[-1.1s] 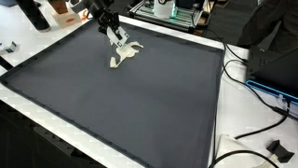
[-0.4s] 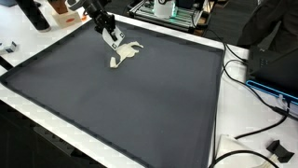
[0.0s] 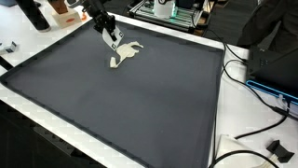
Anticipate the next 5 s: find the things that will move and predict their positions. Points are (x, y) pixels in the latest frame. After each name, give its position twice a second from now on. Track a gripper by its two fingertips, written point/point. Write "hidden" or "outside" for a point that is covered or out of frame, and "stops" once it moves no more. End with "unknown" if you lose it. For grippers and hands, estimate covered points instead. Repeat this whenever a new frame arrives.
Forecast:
white scraper with markers: (113, 38) (114, 35) (114, 29) (113, 24) (110, 23) (106, 22) (103, 22) (102, 28) (102, 35) (106, 41) (109, 43)
gripper: (115, 41)/(115, 41) (116, 38)/(117, 38) (115, 32)/(116, 32) (115, 26)/(115, 26) (115, 24)/(116, 24) (111, 23)/(112, 23) (103, 25)/(104, 25) (102, 30)/(103, 31) (102, 37)/(103, 37) (106, 43)/(107, 43) (109, 45)/(110, 46)

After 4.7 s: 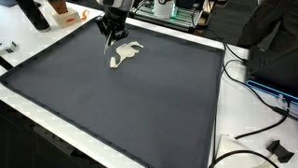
white scraper with markers: (108, 43) (109, 43) (111, 44) (112, 46) (114, 47) (117, 45) (122, 39) (127, 33) (132, 26) (134, 17) (135, 13)
gripper: (108, 44)/(109, 45) (109, 45)/(110, 46) (110, 45)/(111, 46) (112, 46)/(113, 46) (113, 46)/(114, 46) (115, 46)/(116, 46) (120, 43)/(121, 43) (125, 37)/(125, 37) (131, 30)/(132, 30) (134, 22)/(135, 22) (134, 18)/(135, 18)

